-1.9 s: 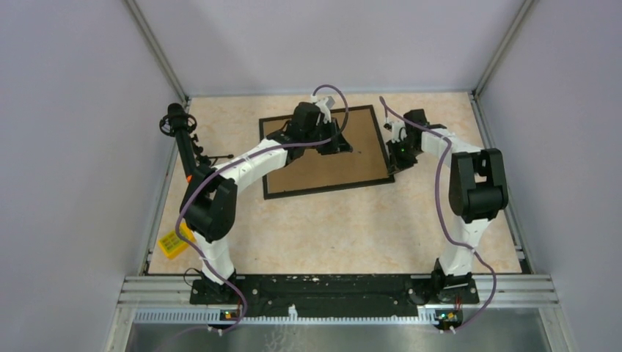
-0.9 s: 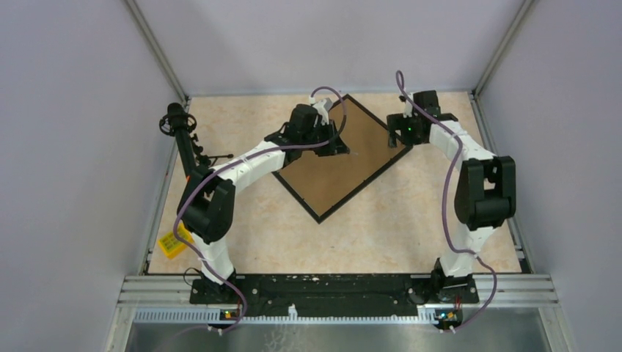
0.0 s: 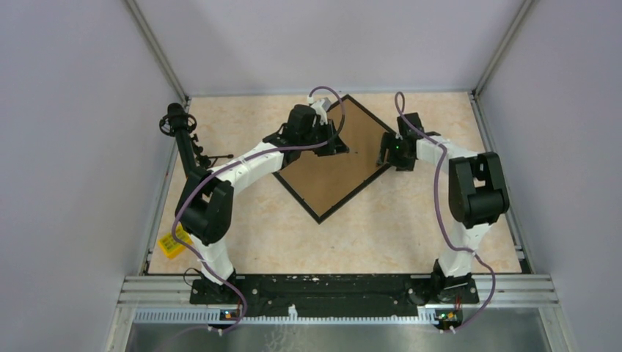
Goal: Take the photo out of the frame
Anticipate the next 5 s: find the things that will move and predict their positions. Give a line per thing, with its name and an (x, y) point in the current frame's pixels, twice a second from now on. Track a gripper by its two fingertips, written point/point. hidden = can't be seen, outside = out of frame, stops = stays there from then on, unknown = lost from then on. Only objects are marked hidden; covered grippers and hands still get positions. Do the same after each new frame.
black picture frame with brown backing: (337, 158) (330, 158) (337, 203) (337, 203) (326, 196) (321, 192) stops
robot's right gripper: (378, 165)/(396, 169) (383, 162)/(386, 162) (375, 165)/(376, 165) (375, 169)/(376, 169) (368, 165)/(368, 165) stops

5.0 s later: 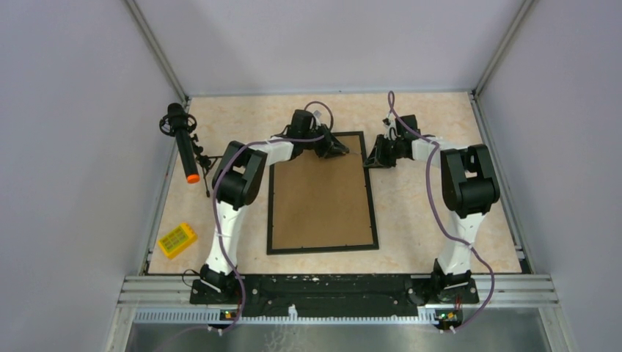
black picture frame with brown backing: (320, 193) (320, 193) (316, 183) (314, 178) stops
thin screwdriver: (345, 151) (346, 150) (352, 147) (358, 148) (351, 135) (346, 136) (342, 140) (339, 143) (337, 146) (336, 150) (336, 158)
robot's left gripper: (346, 152)/(348, 151) (348, 152)/(349, 150) (354, 150)/(355, 149) (360, 150)/(363, 150) (353, 135)/(355, 135) (342, 140)/(345, 140) (341, 140)/(344, 139) (339, 141)/(341, 140) (336, 146)/(339, 145) (337, 148)/(339, 148) (336, 165)/(338, 164)
robot's right gripper: (365, 167)/(367, 168) (365, 167)/(367, 168) (365, 167)/(367, 168) (365, 167)/(367, 168) (368, 167)/(376, 169) (367, 158)/(376, 161) (366, 155)/(373, 156) (366, 155)/(371, 156) (367, 154)/(367, 154) (359, 148)/(366, 150) (364, 168)/(372, 171)

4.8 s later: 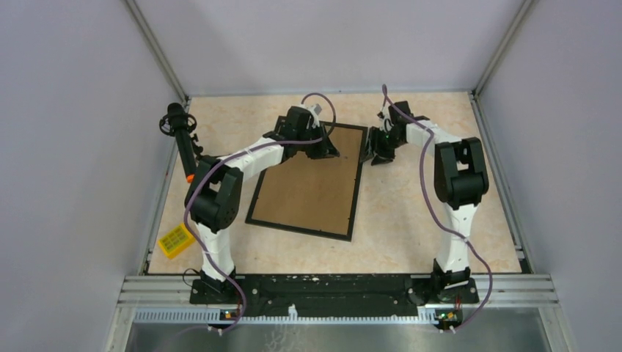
thin screwdriver: (335, 155) (337, 166) (338, 175) (340, 175) (341, 175) (344, 174) (346, 172) (342, 163) (333, 151) (333, 153) (334, 157)
robot's left gripper: (336, 155)/(338, 154) (338, 172)/(340, 172) (338, 175)/(340, 175) (340, 175)/(342, 174) (341, 175)/(343, 174) (345, 174)/(347, 174) (349, 175)/(351, 175) (339, 152)/(341, 152) (334, 151)/(336, 150) (334, 152)/(336, 151) (333, 160)/(336, 159)
robot's right gripper: (362, 161)/(371, 164) (362, 175)/(367, 177) (360, 176)/(364, 178) (358, 178)/(361, 179) (358, 178)/(360, 179) (358, 179)/(360, 179) (359, 178)/(360, 179) (361, 153)/(365, 153) (353, 161)/(365, 160) (355, 160)/(357, 160) (359, 160)/(359, 160)

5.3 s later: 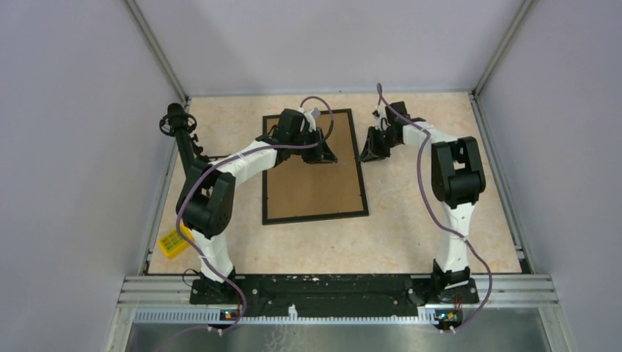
black picture frame with brown backing: (311, 166) (311, 166) (311, 166) (326, 164) (333, 164) (327, 165) (317, 160) (314, 158) stops
thin screwdriver: (334, 160) (334, 160) (334, 160) (334, 161) (335, 164) (337, 170) (334, 185) (334, 191) (335, 193) (336, 192) (340, 189)
robot's left gripper: (334, 160)/(336, 160) (334, 160)/(337, 160) (335, 160)/(337, 159) (335, 160)/(337, 160) (335, 163)/(337, 163) (337, 170)/(339, 170) (332, 187)/(334, 186) (334, 192)/(336, 192) (333, 193)/(335, 192) (334, 192)/(335, 191) (340, 185)/(342, 184)
robot's right gripper: (361, 161)/(363, 161) (354, 160)/(361, 160) (357, 157)/(358, 157) (373, 155)/(373, 155) (380, 170)/(394, 173) (374, 205)/(381, 207) (355, 193)/(358, 195) stops

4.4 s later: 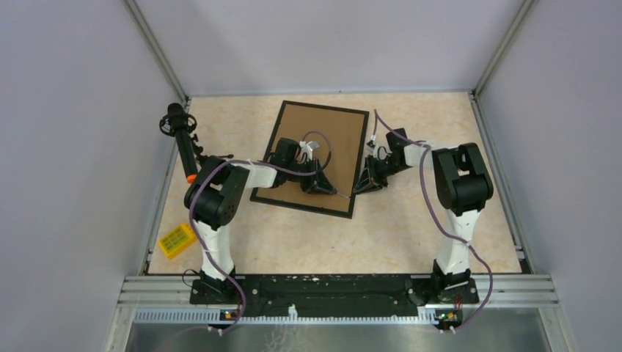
thin screwdriver: (335, 193) (339, 189) (343, 186) (347, 183) (337, 171) (327, 160) stops
robot's left gripper: (334, 192)/(335, 191) (338, 187)/(340, 186) (345, 184)/(347, 184) (347, 182)/(349, 183) (330, 153)/(333, 153) (327, 157)/(329, 157) (325, 154)/(327, 153) stops
robot's right gripper: (355, 192)/(356, 193) (354, 192)/(356, 193) (355, 193)/(356, 193) (356, 190)/(357, 191) (363, 174)/(373, 175) (353, 179)/(363, 177) (350, 178)/(358, 177) (353, 178)/(358, 177) (355, 178)/(359, 177) (361, 181)/(364, 181) (367, 184)/(368, 184)

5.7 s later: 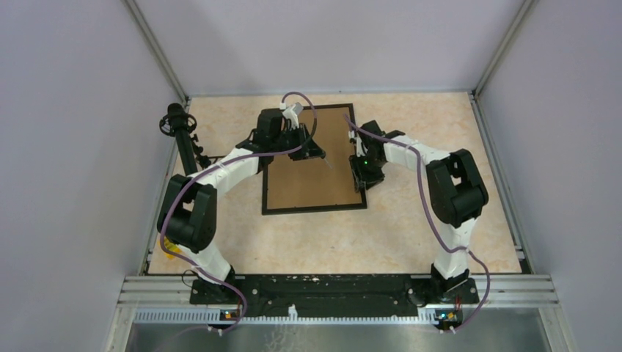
black picture frame with brown backing: (312, 159) (313, 159) (314, 159) (313, 159) (314, 158) (327, 155) (335, 153) (335, 153) (334, 153) (328, 160) (323, 169)
robot's right gripper: (357, 190)/(366, 188) (364, 188)/(364, 188) (368, 187)/(368, 187) (362, 186)/(368, 186) (366, 188)/(366, 188) (385, 169)/(385, 169) (394, 136)/(409, 130) (389, 173)/(404, 176) (387, 171)/(400, 175) (393, 169)/(398, 169) (389, 159)/(393, 159)

